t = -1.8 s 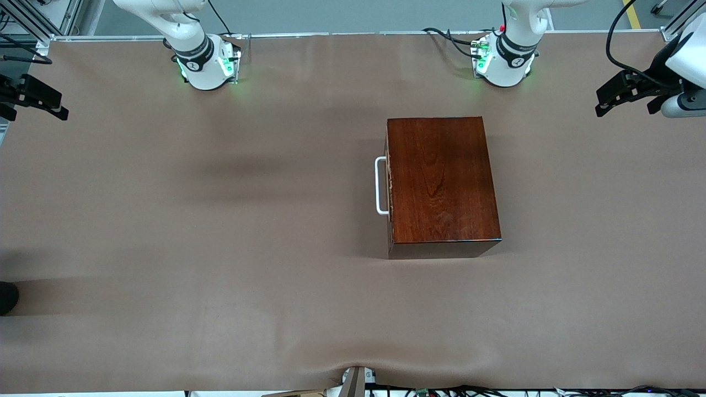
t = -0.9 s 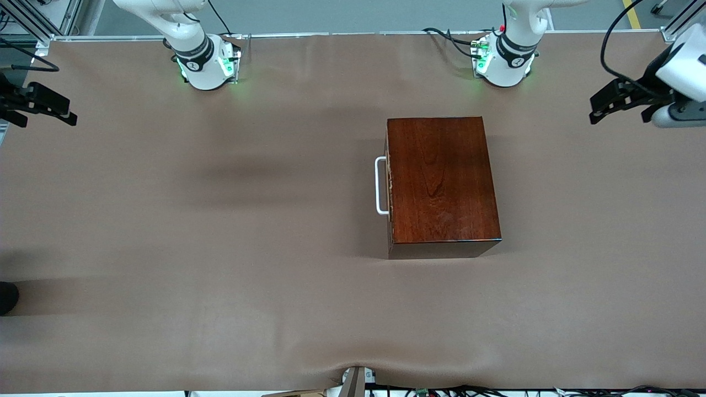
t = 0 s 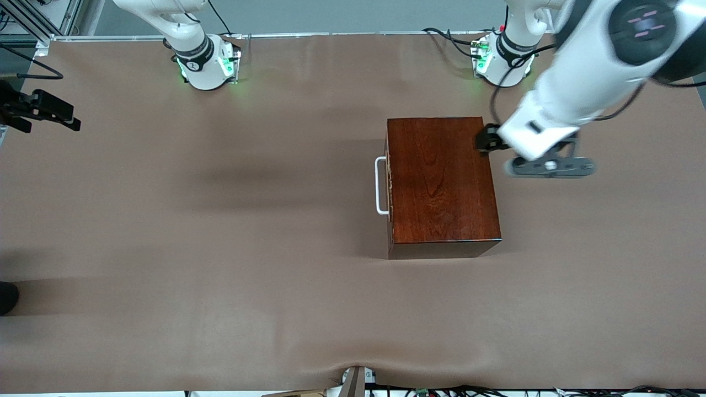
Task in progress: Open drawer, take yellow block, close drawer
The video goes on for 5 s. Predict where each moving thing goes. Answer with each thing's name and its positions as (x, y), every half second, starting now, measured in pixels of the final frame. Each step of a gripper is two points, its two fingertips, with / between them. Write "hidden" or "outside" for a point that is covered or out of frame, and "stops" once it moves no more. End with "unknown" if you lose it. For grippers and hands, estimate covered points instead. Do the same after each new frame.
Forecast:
wooden drawer with white handle: (431, 186) (431, 186) (431, 186) (431, 186) (431, 186) (431, 186) (431, 186) (430, 186) (424, 186) (415, 186) (406, 186)
robot's left gripper: (482, 153)/(526, 154) (411, 169)/(452, 168) (362, 182)/(398, 180) (348, 191)/(381, 188) (347, 192)/(378, 188) (347, 192)/(377, 187) (348, 192)/(378, 187) (348, 192)/(378, 187) (340, 192)/(370, 188) (330, 189)/(360, 187) (320, 189)/(350, 188)
robot's right gripper: (33, 128)/(78, 127) (37, 135)/(81, 134) (39, 137)/(83, 136) (39, 138)/(83, 136) (43, 150)/(87, 148) (43, 158)/(86, 158) (45, 161)/(88, 161) (58, 156)/(98, 163) (85, 146)/(122, 163) stops

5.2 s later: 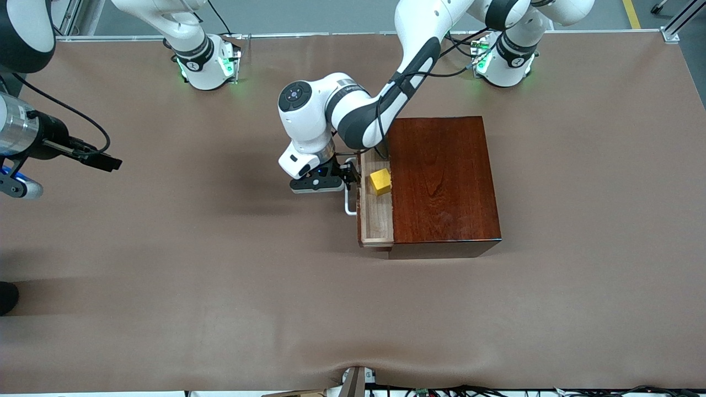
wooden drawer with white handle: (403, 186) (399, 186) (395, 186) (389, 186) (383, 186) stops
yellow block: (382, 181) (377, 181) (374, 181) (368, 181) (361, 182) stops
robot's left gripper: (316, 189)/(347, 187) (311, 188)/(342, 187) (311, 188)/(342, 186) (303, 188)/(334, 186) (294, 188)/(326, 186) (294, 194)/(329, 190) (368, 205)/(410, 196) (465, 201)/(511, 195) (542, 190)/(592, 187) (583, 166)/(633, 165) (592, 157)/(642, 155)
robot's right gripper: (82, 145)/(118, 164) (82, 145)/(118, 164) (81, 145)/(117, 164) (81, 145)/(117, 164) (80, 145)/(116, 164) (80, 145)/(116, 164) (90, 143)/(124, 165) (153, 140)/(182, 167) (234, 148)/(255, 178) (283, 158)/(298, 190) (323, 163)/(336, 193)

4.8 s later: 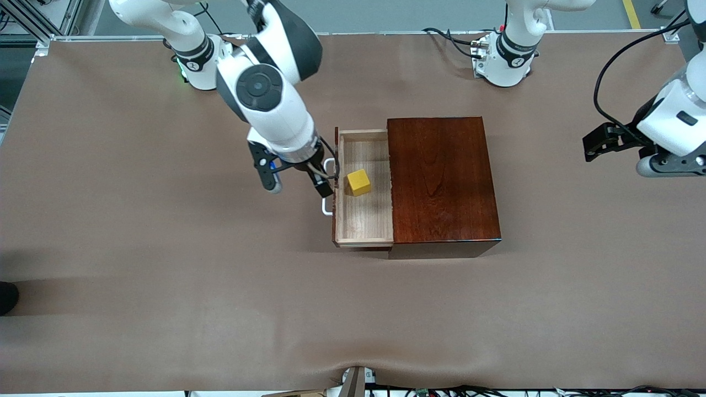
yellow block: (359, 182) (359, 182) (359, 182) (359, 182) (360, 183) (366, 185) (347, 188) (321, 195) (277, 203) (240, 213) (211, 214)
robot's left gripper: (588, 158)/(638, 157) (593, 156)/(643, 155) (594, 155)/(644, 154) (595, 153)/(646, 152) (594, 153)/(645, 151) (594, 153)/(644, 152) (593, 153)/(644, 152) (590, 153)/(641, 152) (575, 138)/(624, 140) (573, 127)/(621, 129) (550, 131)/(597, 136)
robot's right gripper: (314, 159)/(327, 190) (346, 162)/(358, 191) (351, 167)/(362, 195) (353, 168)/(365, 196) (358, 175)/(365, 190) (364, 176)/(371, 192) (347, 175)/(353, 194) (318, 185)/(326, 204) (272, 195)/(283, 213) (231, 205)/(245, 221) (199, 208)/(215, 219)

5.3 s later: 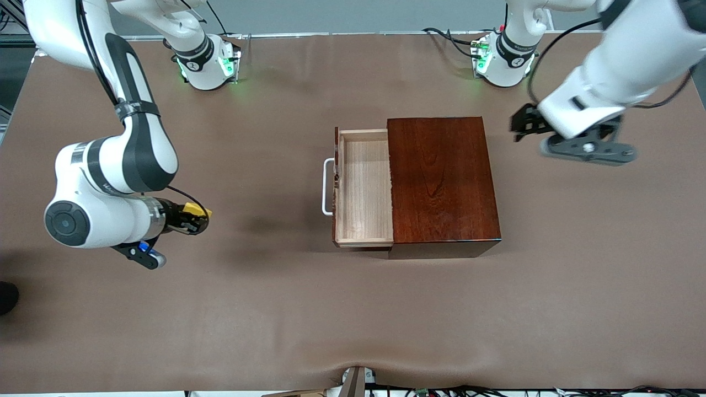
wooden drawer with white handle: (381, 186) (381, 186) (381, 186) (381, 186) (381, 186) (381, 186) (381, 186) (382, 187) (386, 187) (395, 187) (403, 187)
yellow block: (196, 214) (172, 214) (163, 214) stops
robot's left gripper: (517, 138)/(563, 144) (429, 157)/(471, 157) (363, 169)/(401, 162) (322, 178)/(356, 165) (289, 184)/(318, 168) (283, 191)/(307, 173) (295, 194)/(318, 175) (297, 195)/(319, 176) (301, 197)/(323, 177) (317, 202)/(337, 179) (335, 207)/(353, 183)
robot's right gripper: (185, 209)/(202, 218) (159, 210)/(176, 214) (154, 210)/(170, 212) (149, 210)/(165, 212) (151, 210)/(167, 212) (142, 208)/(168, 211) (116, 203)/(146, 207) (78, 188)/(115, 191) (47, 175)/(90, 176) (18, 140)/(67, 139) (34, 121)/(80, 121)

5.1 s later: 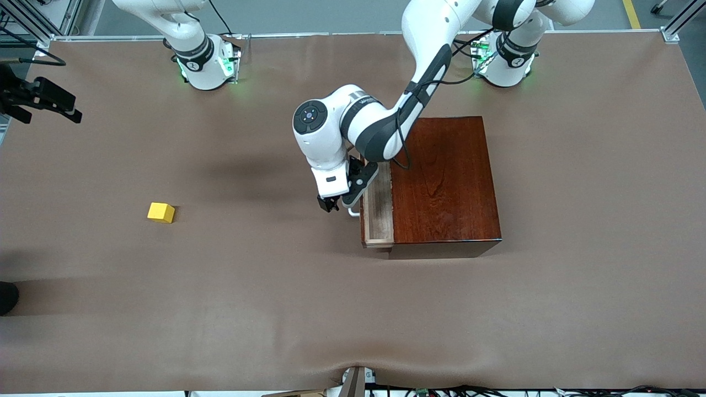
wooden drawer with white handle: (405, 187) (411, 187) (422, 187) (430, 186) stops
robot's left gripper: (336, 208)/(354, 183) (341, 208)/(359, 183) (355, 214)/(374, 189) (362, 215)/(381, 190) (361, 213)/(381, 189) (363, 209)/(383, 185) (363, 207)/(383, 183) (361, 197)/(389, 174) (425, 203)/(460, 180) (498, 198)/(541, 182) (555, 173)/(602, 168)

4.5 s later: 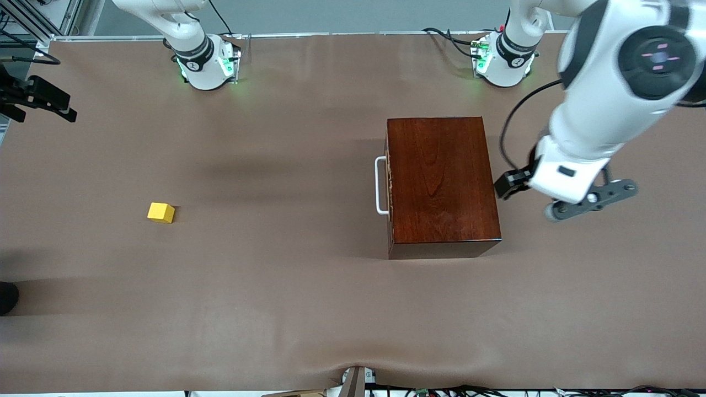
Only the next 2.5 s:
robot's left gripper: (504, 196)/(547, 181) (559, 170)/(606, 166) (581, 143)/(628, 141) (587, 132)/(635, 131) (596, 132)/(644, 131) (600, 133)/(649, 134)

